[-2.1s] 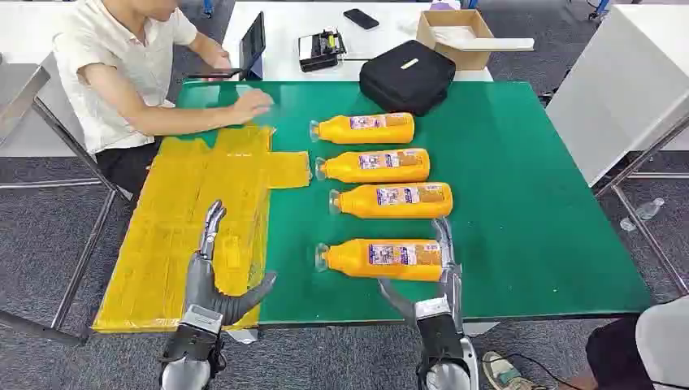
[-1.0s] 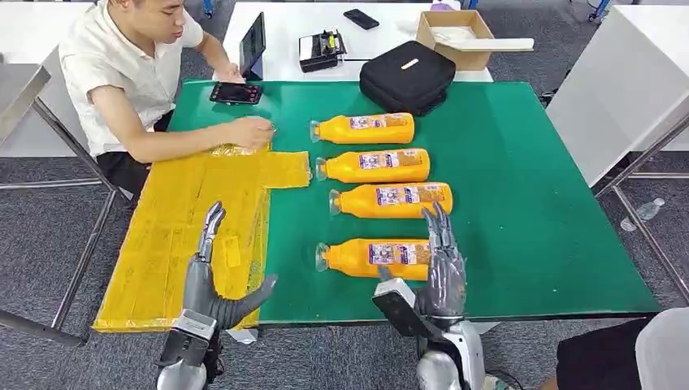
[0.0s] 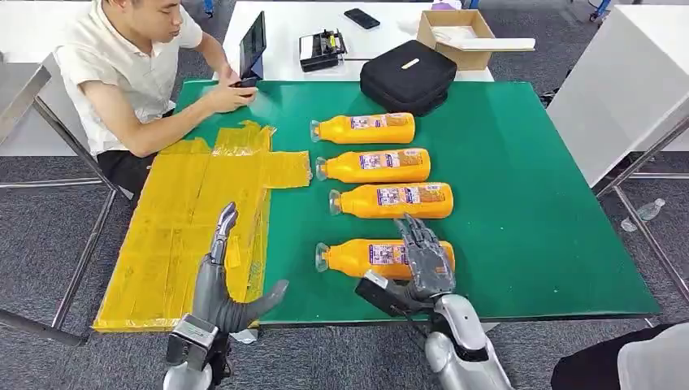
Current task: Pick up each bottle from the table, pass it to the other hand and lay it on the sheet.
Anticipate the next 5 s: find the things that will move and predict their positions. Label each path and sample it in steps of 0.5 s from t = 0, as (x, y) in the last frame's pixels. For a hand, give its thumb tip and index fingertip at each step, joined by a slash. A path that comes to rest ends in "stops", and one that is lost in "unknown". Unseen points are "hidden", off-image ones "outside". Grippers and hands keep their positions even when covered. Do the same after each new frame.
orange detergent bottle: (388, 259) (388, 259) (388, 258) (390, 255) (394, 250) (392, 254) (366, 249) (339, 213) (288, 227) (260, 245) (256, 246)
left robot hand: (285, 282)/(233, 203) (291, 284)/(242, 204) (295, 286)/(245, 204) (297, 287)/(248, 205) (298, 289)/(251, 205) (296, 288)/(250, 204) (298, 290)/(265, 214) (297, 291)/(266, 212) (291, 287)/(262, 210) (285, 283)/(260, 204) (283, 275)/(254, 201)
right robot hand: (374, 276)/(396, 220) (382, 283)/(402, 230) (392, 280)/(412, 226) (401, 278)/(419, 226) (412, 276)/(427, 234) (417, 281)/(426, 239) (398, 282)/(403, 234) (364, 256)/(383, 205) (325, 269)/(335, 211) (300, 284)/(307, 225) (288, 292)/(293, 231)

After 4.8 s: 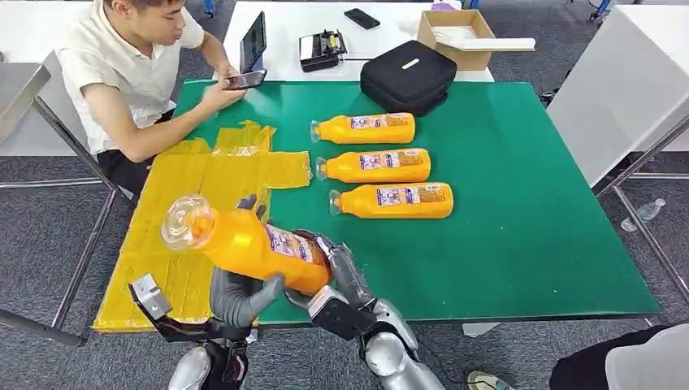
orange detergent bottle: (252, 247) (262, 246) (278, 246) (275, 240) (247, 239) (236, 256) (236, 265) (237, 255) (238, 251) stops
left robot hand: (281, 278)/(253, 196) (285, 270)/(256, 209) (301, 274)/(260, 216) (295, 269)/(260, 213) (269, 264)/(254, 210) (257, 276)/(255, 228) (255, 286)/(256, 240) (259, 276)/(260, 227) (261, 275)/(265, 224) (284, 277)/(289, 221) (307, 280)/(306, 218)
right robot hand: (289, 293)/(295, 232) (287, 291)/(291, 229) (293, 288)/(299, 221) (309, 287)/(323, 217) (334, 281)/(356, 214) (346, 274)/(375, 210) (344, 270)/(376, 205) (344, 268)/(375, 203) (342, 266)/(373, 202) (345, 264)/(377, 199) (379, 261)/(398, 199)
operator's human hand: outside outside outside outside (683, 203)/(660, 219) (664, 200)/(638, 214) (649, 192)/(621, 204) (650, 195)/(622, 206) outside outside outside

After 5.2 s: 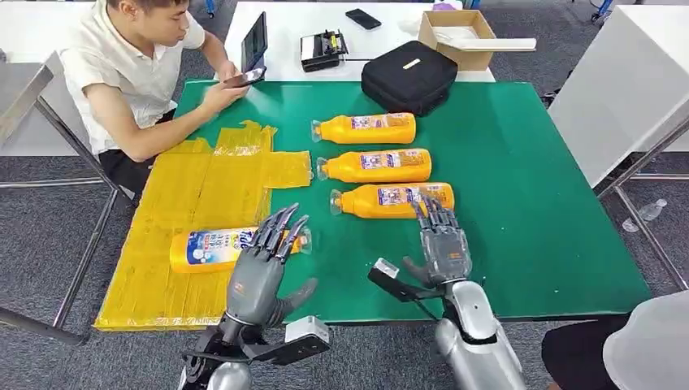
orange detergent bottle: (237, 249) (237, 249) (237, 249) (237, 249) (237, 249) (235, 233) (226, 153) (224, 137) stops
orange detergent bottle: (394, 200) (394, 200) (394, 200) (397, 208) (407, 240) stops
left robot hand: (314, 281)/(307, 217) (318, 287)/(306, 220) (320, 287)/(308, 220) (310, 284)/(272, 210) (287, 272)/(239, 199) (283, 270)/(234, 199) (292, 271)/(247, 200) (295, 270)/(252, 200) (297, 274)/(257, 204) stops
right robot hand: (406, 259)/(413, 201) (433, 260)/(436, 207) (417, 253)/(416, 197) (404, 249)/(422, 192) (393, 235)/(434, 174) (400, 255)/(425, 195) (420, 272)/(435, 214) (418, 256)/(426, 195) (422, 266)/(430, 209) (425, 270)/(431, 213) (432, 267)/(442, 212)
human hand (seated man's right) on the left: (231, 82)/(249, 88) (230, 81)/(249, 88) (231, 82)/(249, 88) (321, 188)/(335, 175) (338, 236)/(356, 237) (295, 212)/(313, 213) (248, 126)/(265, 129) (241, 80)/(259, 89) (236, 82)/(255, 90) stops
human hand (seated man's left) on the right: (233, 72)/(241, 79) (233, 72)/(241, 79) (233, 72)/(241, 79) (238, 74)/(229, 86) (242, 79)/(225, 87) (242, 79)/(225, 87) (237, 73)/(226, 85) (237, 71)/(236, 83) stops

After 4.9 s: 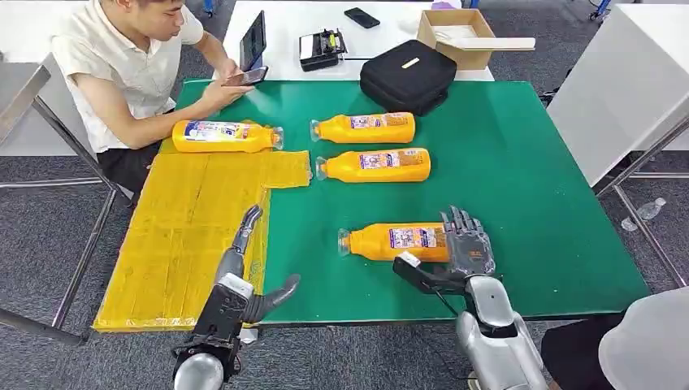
orange detergent bottle: (407, 241) (406, 237) (405, 227) (406, 223) (394, 215) (359, 205) (324, 206) (288, 215) (261, 222) (252, 228) (257, 231)
smartphone with reddish screen: (244, 79) (244, 79) (243, 79) (242, 80) (243, 78) (242, 81) (241, 87) (242, 93) stops
left robot hand: (297, 277)/(258, 207) (298, 277)/(261, 207) (300, 278)/(263, 207) (298, 275)/(257, 205) (276, 265)/(234, 212) (277, 270)/(242, 216) (284, 269)/(248, 215) (293, 263)/(253, 210) (296, 259)/(255, 206) (289, 257)/(252, 205) (289, 257)/(250, 206)
right robot hand: (433, 268)/(442, 212) (431, 264)/(440, 212) (430, 257)/(440, 212) (431, 253)/(442, 214) (410, 254)/(430, 210) (375, 247)/(396, 197) (345, 249)/(362, 196) (320, 258)/(327, 203) (300, 268)/(301, 209) (290, 276)/(293, 214) (286, 280)/(291, 220)
human hand (seated man's right) on the left: (235, 81)/(254, 88) (235, 81)/(254, 88) (235, 82)/(254, 87) (234, 80)/(253, 89) (233, 81)/(252, 87) (233, 82)/(250, 92) (235, 86)/(251, 97) (238, 92)/(252, 103) (245, 97)/(258, 106) (256, 100)/(267, 105) (253, 97)/(262, 102)
human hand (seated man's left) on the right: (238, 70)/(237, 81) (238, 70)/(237, 81) (237, 71)/(237, 81) (236, 72)/(237, 82) (236, 70)/(237, 81) (237, 72)/(234, 82) (222, 73)/(221, 83) (197, 74)/(202, 83) (175, 83)/(184, 91) (163, 99)/(170, 107) (163, 100)/(170, 108)

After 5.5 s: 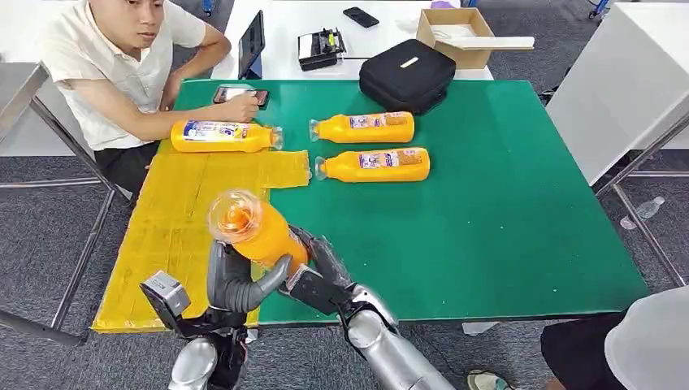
orange detergent bottle: (262, 234) (269, 234) (267, 220) (211, 225) (222, 246) (238, 266) (243, 262) stops
orange detergent bottle: (376, 166) (376, 166) (376, 166) (376, 166) (376, 166) (376, 166) (376, 166) (376, 166) (376, 166) (378, 171) (389, 199)
left robot hand: (289, 257)/(248, 208) (295, 260)/(249, 209) (292, 242)/(245, 197) (242, 246)/(224, 194) (250, 267)/(242, 217) (259, 283)/(257, 234) (261, 281)/(268, 233) (266, 281)/(281, 228) (287, 269)/(291, 208) (301, 259)/(269, 187) (300, 269)/(256, 195)
right robot hand: (282, 284)/(290, 226) (285, 288)/(299, 233) (310, 278)/(323, 219) (392, 243)/(427, 185) (407, 237)/(446, 182) (403, 240)/(442, 186) (400, 243)/(439, 189) (399, 246)/(437, 192) (403, 242)/(445, 191) (418, 231)/(468, 187) (429, 238)/(459, 183)
human hand (seated man's right) on the left: (250, 95)/(257, 99) (251, 95)/(259, 99) (252, 95)/(261, 99) (253, 96)/(261, 99) (254, 97)/(263, 100) (254, 97)/(264, 100) (254, 97)/(264, 100) (254, 97)/(264, 100) (258, 106)/(269, 108) (294, 155)/(311, 149) (340, 209)/(361, 201)
operator's human hand: outside outside outside (685, 179)/(663, 191) (662, 179)/(637, 191) (646, 185)/(618, 196) (677, 169)/(655, 182) outside outside outside outside

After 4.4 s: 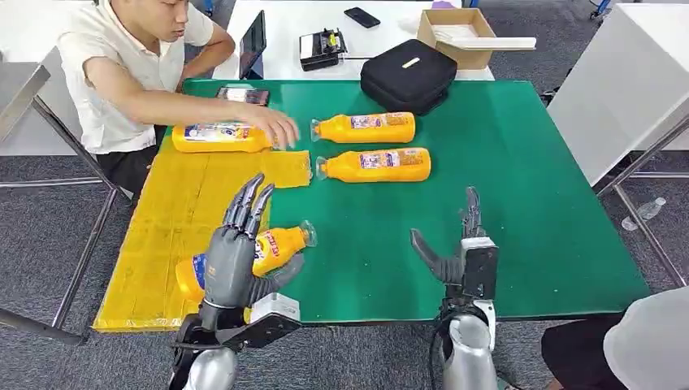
orange detergent bottle: (243, 261) (243, 261) (243, 261) (243, 261) (243, 261) (243, 261) (207, 213) (204, 184) stops
orange detergent bottle: (376, 166) (389, 193) (393, 226) (394, 244) (392, 238) (392, 236) (392, 236) (393, 236) (395, 238) (395, 238) (404, 228)
left robot hand: (301, 256)/(272, 185) (300, 269)/(257, 195) (298, 267)/(253, 194) (296, 265)/(250, 193) (298, 266)/(252, 192) (298, 266)/(253, 191) (297, 268)/(251, 191) (296, 267)/(248, 190) (293, 269)/(244, 191) stops
right robot hand: (415, 229)/(469, 189) (430, 238)/(461, 182) (426, 239)/(454, 187) (413, 238)/(438, 187) (385, 238)/(402, 189) (367, 243)/(379, 192) (374, 256)/(388, 207) (380, 265)/(393, 217) (397, 265)/(408, 213) (406, 264)/(415, 209) (424, 255)/(439, 211)
human hand (seated man's right) on the left: (282, 142)/(298, 137) (340, 205)/(361, 197) (340, 224)/(361, 215) (340, 235)/(361, 226) (336, 230)/(356, 222) (309, 229)/(329, 223) (232, 212)/(247, 211) (213, 104)/(221, 110) (228, 84)/(239, 83) (237, 88)/(248, 90) (229, 92)/(238, 100)
human hand (seated man's left) on the right: (165, 101)/(171, 109) outside outside outside outside outside outside (175, 87)/(181, 98) (174, 92)/(178, 102) stops

